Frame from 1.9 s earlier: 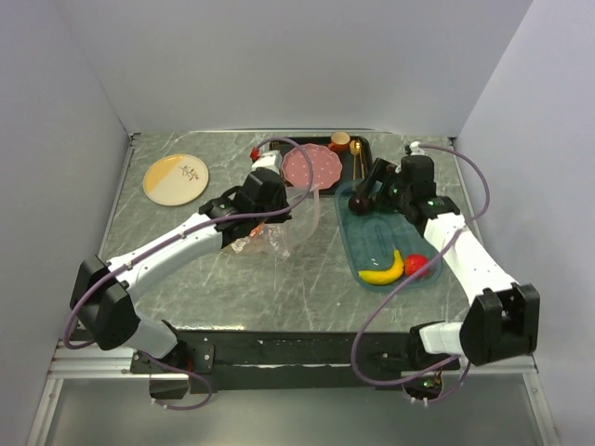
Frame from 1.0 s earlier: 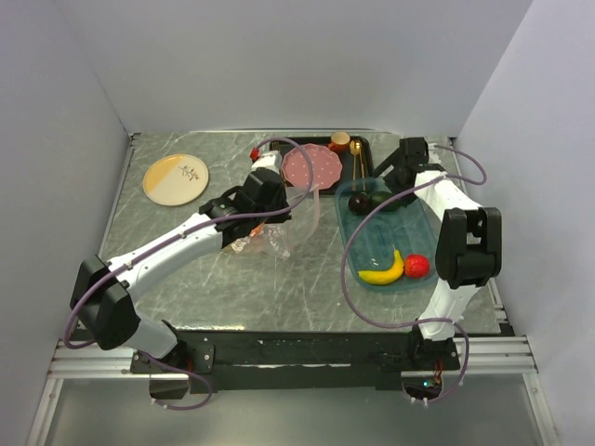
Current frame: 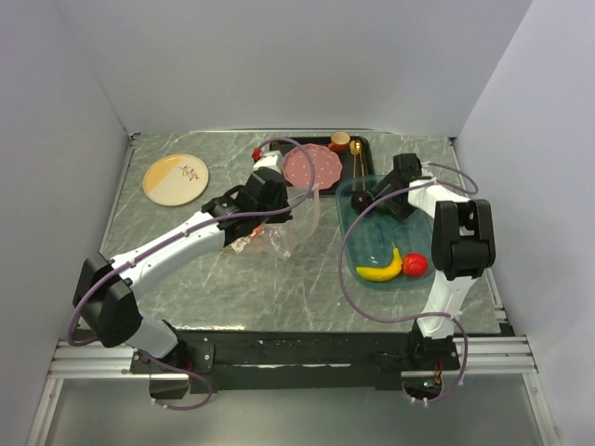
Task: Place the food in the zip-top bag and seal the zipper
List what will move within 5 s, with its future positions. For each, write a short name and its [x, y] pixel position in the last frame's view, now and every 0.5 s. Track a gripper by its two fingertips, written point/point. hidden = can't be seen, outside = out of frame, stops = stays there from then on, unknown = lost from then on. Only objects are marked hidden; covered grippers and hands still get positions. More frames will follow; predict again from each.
dark green avocado: [385, 203] [383, 203] [377, 201] [330, 210] [306, 213] [275, 230] [270, 230] stops
robot's right gripper: [377, 197]/[394, 215] [380, 202]/[395, 217] [378, 201]/[395, 214] [315, 205]/[330, 212] [292, 210]/[307, 217] [295, 209]/[316, 218] [363, 183]/[388, 197] [365, 193]/[391, 203] [362, 197]/[387, 206] [362, 201]/[381, 208] [366, 196]/[385, 204]

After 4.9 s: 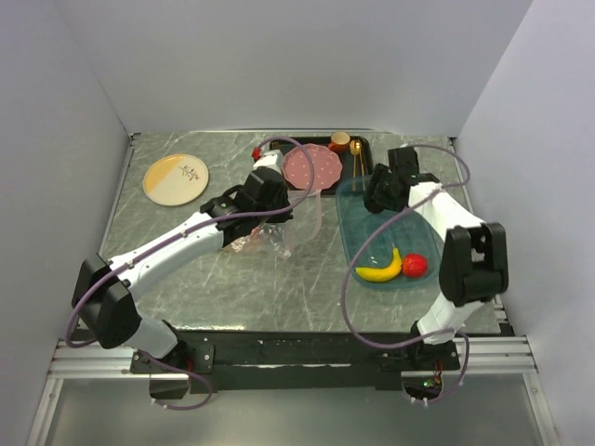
dark purple plum: [374, 202] [335, 210] [310, 223] [289, 230] stops
yellow banana: [383, 269] [383, 269] [383, 269] [383, 269] [383, 269] [383, 269] [381, 267] [377, 258] [369, 234] [333, 211] [309, 221]
robot's right gripper: [366, 199]/[385, 206] [328, 205]/[345, 212] [300, 211]/[317, 218] [318, 200]/[341, 211] [370, 232]/[397, 246] [383, 254]/[407, 271] [376, 255]/[398, 270] [378, 255]/[388, 262] [371, 228]/[380, 234] [334, 203]/[343, 209] [309, 212]/[319, 218]

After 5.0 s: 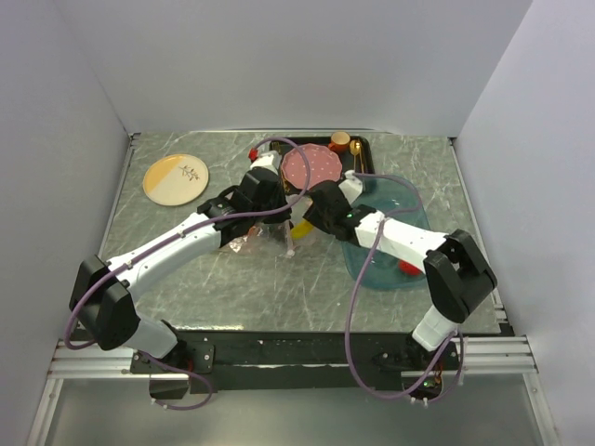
dark green avocado: [270, 230] [270, 227] [268, 224] [267, 223] [263, 217] [262, 222] stops
dark purple plum: [284, 228] [284, 225] [284, 223] [284, 222] [282, 215] [280, 219] stops
yellow banana: [308, 222] [304, 229] [292, 232] [291, 234] [284, 225] [274, 233] stops
robot's left gripper: [291, 210]/[291, 210] [294, 206]/[294, 206] [295, 205]/[295, 205] [291, 201]/[291, 201] [272, 185]/[272, 185] [275, 193]/[275, 193] [275, 200]/[275, 200] stops
robot's right gripper: [308, 213]/[318, 219] [306, 218]/[314, 225] [284, 223]/[298, 231] [311, 211]/[333, 225] [351, 197]/[371, 214] [378, 215]/[403, 232] [378, 224]/[403, 241] [380, 229]/[406, 246] [381, 233]/[408, 248] [390, 239]/[418, 254] [397, 249]/[424, 265]

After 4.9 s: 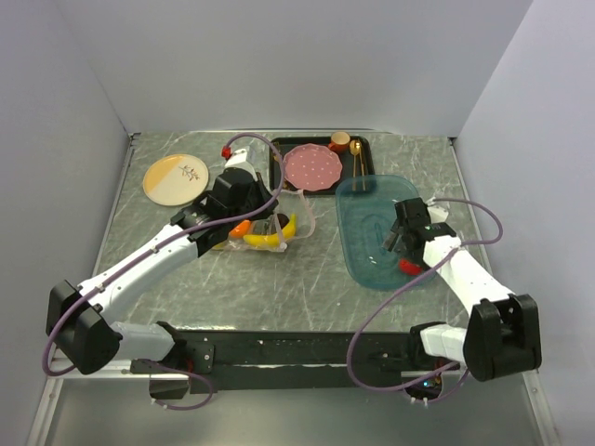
red apple: [411, 263] [411, 264] [405, 257] [397, 242] [387, 231] [372, 226] [345, 221] [324, 222] [307, 228] [298, 231] [300, 229]
robot's right gripper: [394, 250]/[422, 265] [398, 253]/[425, 268] [402, 249]/[419, 259] [392, 235]/[409, 247] [383, 224]/[399, 235] [368, 219]/[384, 230] [345, 212]/[361, 221] [305, 216]/[321, 222] [290, 217]/[307, 223] [291, 213]/[314, 221] [317, 214]/[325, 217]

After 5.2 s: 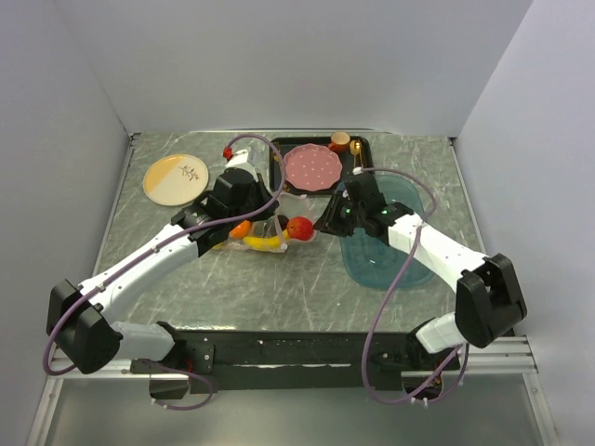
red apple: [300, 229] [293, 222] [289, 217] [295, 228] [288, 225] [260, 226] [258, 232] [259, 236] stops
robot's left gripper: [278, 203]/[278, 203] [277, 204]/[277, 204] [277, 204]/[277, 204] [277, 204]/[277, 204] [278, 204]/[278, 204] [279, 205]/[279, 205] [280, 213]/[280, 213] [284, 223]/[284, 223] [286, 224]/[286, 224] [290, 226]/[290, 226] [293, 228]/[293, 228]
robot's right gripper: [314, 227]/[320, 229] [289, 229]/[296, 232] [284, 216]/[294, 220] [309, 216]/[318, 219] [300, 233]/[307, 235] [285, 222]/[297, 225] [319, 204]/[333, 212] [308, 201]/[322, 208] [309, 205]/[317, 209] [310, 207]/[313, 209] [311, 213]/[319, 217]

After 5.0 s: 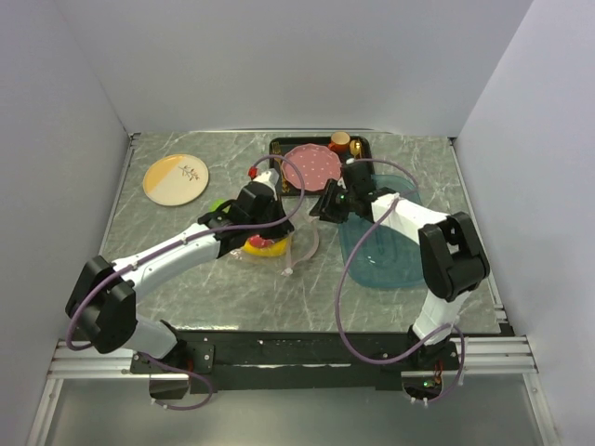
robot's left gripper: [293, 228]/[293, 228] [295, 228]/[295, 228] [295, 230]/[295, 230] [281, 245]/[294, 244] [273, 278]/[281, 275] [287, 276]/[294, 272] [280, 282]/[286, 278] [278, 279]/[285, 272] [280, 271]/[285, 266] [281, 270]/[283, 267] [279, 262]/[279, 262]
robot's right gripper: [310, 213]/[319, 217] [311, 211]/[320, 215] [312, 212]/[312, 212] [318, 207]/[318, 207] [316, 203]/[316, 203] [314, 201]/[314, 201] stops

